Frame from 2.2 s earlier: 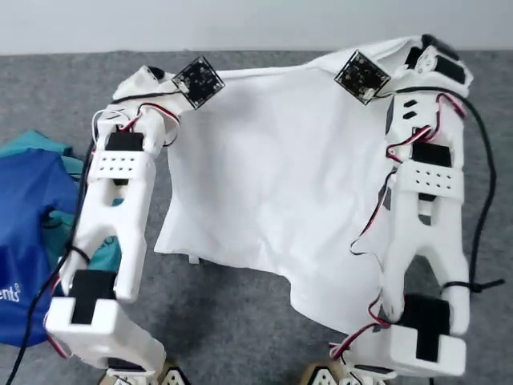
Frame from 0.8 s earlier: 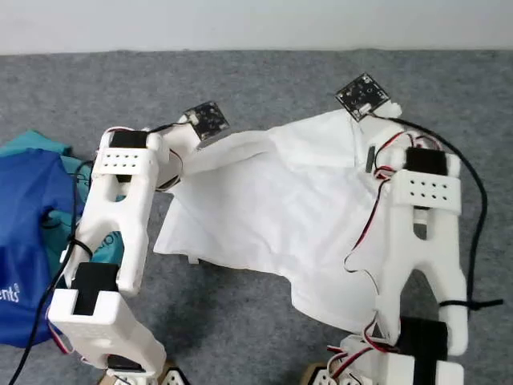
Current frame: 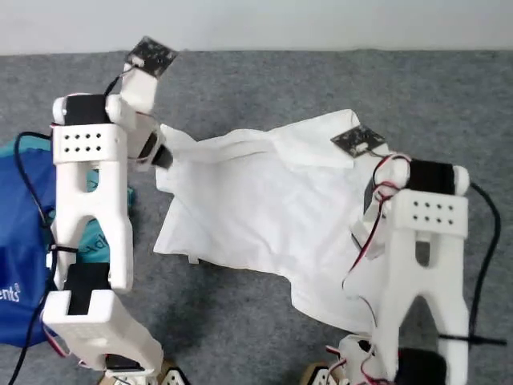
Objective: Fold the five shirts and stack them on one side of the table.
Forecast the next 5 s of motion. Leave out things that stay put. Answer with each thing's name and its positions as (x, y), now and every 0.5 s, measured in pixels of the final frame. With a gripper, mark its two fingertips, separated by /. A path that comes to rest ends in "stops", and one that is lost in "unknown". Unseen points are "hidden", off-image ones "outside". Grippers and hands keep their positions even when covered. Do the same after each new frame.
white T-shirt: (285, 212) (285, 212) (285, 212) (284, 212) (284, 211) (284, 206) (283, 204) (282, 203) (282, 203) (281, 200) (280, 197)
left gripper: (154, 139)/(171, 166) (154, 203)/(159, 237) (163, 229)/(171, 258) (165, 236)/(170, 252) (166, 234)/(169, 240) (164, 207)/(168, 214) (160, 208)/(165, 215) (159, 208)/(163, 213) (159, 208)/(163, 213) (155, 201)/(159, 207) (150, 194)/(154, 201)
right gripper: (365, 239)/(387, 222) (361, 285)/(383, 267) (380, 296)/(402, 281) (380, 296)/(402, 281) (377, 296)/(399, 280) (360, 296)/(381, 279) (327, 310)/(347, 291) (309, 322)/(326, 304) (317, 328)/(327, 317) (320, 318)/(329, 307) (322, 308)/(332, 298)

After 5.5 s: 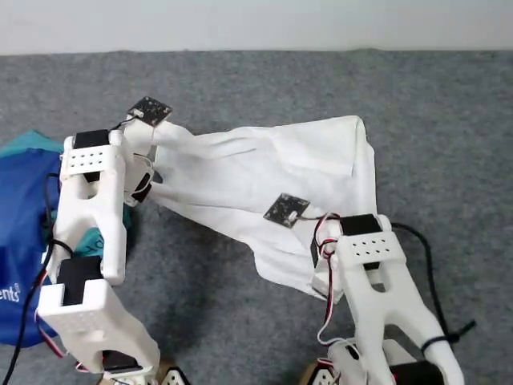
white T-shirt: (279, 194) (278, 195) (278, 194) (275, 194) (273, 193) (280, 187) (298, 172) (313, 190) (319, 210) (337, 238) (326, 237)
left gripper: (146, 188)/(150, 194) (146, 188)/(150, 194) (146, 188)/(150, 194) (146, 190)/(149, 196) (146, 191)/(149, 198) (149, 174)/(153, 180) (149, 122)/(157, 126) (96, 108)/(111, 115) (71, 132)/(87, 140) (75, 180)/(87, 188) (90, 176)/(101, 184)
right gripper: (325, 298)/(334, 288) (317, 304)/(331, 289) (313, 303)/(324, 292) (308, 300)/(314, 293) (309, 293)/(314, 288) (350, 265)/(357, 259) (412, 187)/(424, 177) outside outside outside outside

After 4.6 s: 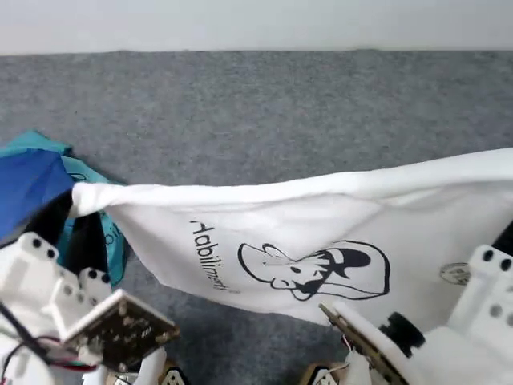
white T-shirt: (341, 243) (322, 236) (304, 229) (298, 219) (299, 206) (301, 199) (306, 213) (310, 227) (312, 235) stops
left gripper: (75, 190)/(87, 197) (93, 173)/(105, 181) (111, 156)/(122, 164) (135, 141)/(145, 149) (163, 127)/(171, 134) (185, 125)/(191, 132) (187, 170)/(191, 176) (188, 216)/(191, 221) (186, 227)/(189, 233) (190, 214)/(189, 228) (193, 203)/(189, 224)
right gripper: outside outside (443, 119)/(456, 103) (436, 106)/(448, 93) (424, 85)/(435, 75) (413, 84)/(423, 77) (408, 165)/(417, 159) (403, 245)/(411, 241) (388, 303)/(394, 299) (389, 305)/(401, 296) (393, 294)/(410, 280)

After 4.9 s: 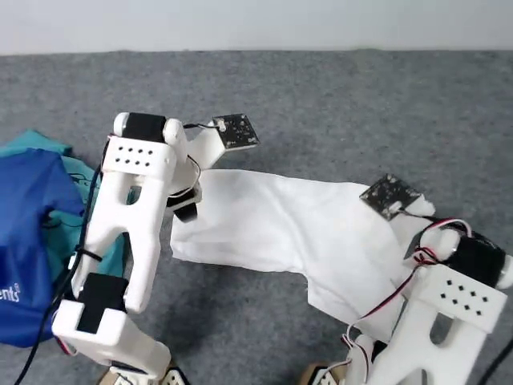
left gripper: (193, 201)/(189, 222) (193, 208)/(190, 229) (193, 214)/(190, 236) (192, 219)/(190, 241) (186, 215)/(185, 238) (190, 218)/(187, 239) (187, 225)/(184, 244) (184, 236)/(179, 254) (188, 192)/(184, 213) (201, 178)/(196, 201) (198, 175)/(194, 190)
right gripper: (394, 296)/(411, 282) (390, 286)/(407, 272) (385, 275)/(404, 261) (381, 267)/(401, 253) (380, 269)/(400, 255) (380, 269)/(400, 255) (380, 269)/(400, 255) (380, 269)/(400, 254) (380, 259)/(400, 244) (374, 231)/(392, 216) (375, 222)/(392, 208)

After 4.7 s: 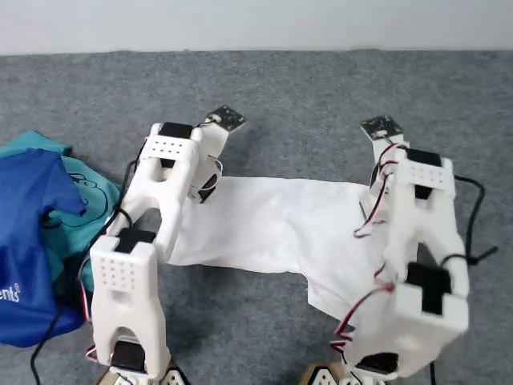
left gripper: (205, 180)/(201, 203) (193, 173)/(190, 181) (212, 155)/(209, 161) (285, 202)/(281, 209) (345, 281)/(345, 288) (305, 249)/(301, 259) (261, 219)/(255, 231) (212, 199)/(207, 211) (181, 177)/(178, 188) (182, 162)/(179, 172) (229, 198)/(225, 209)
right gripper: (370, 222)/(388, 207) (379, 222)/(395, 208) (392, 210)/(409, 196) (454, 245)/(475, 233) outside outside outside outside outside outside outside

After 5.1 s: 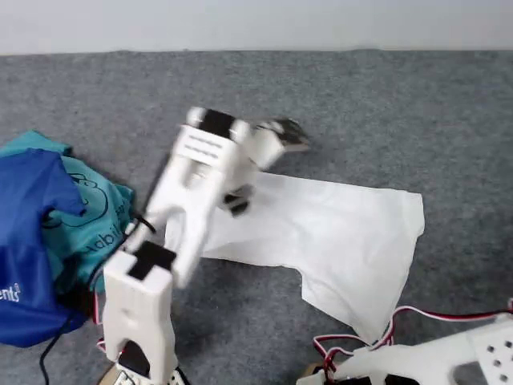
white T-shirt: (306, 233) (306, 233) (306, 233) (306, 232) (304, 228) (295, 220) stops
left gripper: (239, 205)/(234, 216) (322, 294)/(318, 307) (334, 301)/(329, 316) (345, 307)/(340, 320) (356, 289)/(354, 295) (345, 244)/(343, 250) (337, 220)/(334, 226) (334, 221)/(329, 233) (326, 220)/(322, 233) (334, 207)/(331, 220) (317, 233)/(313, 248)

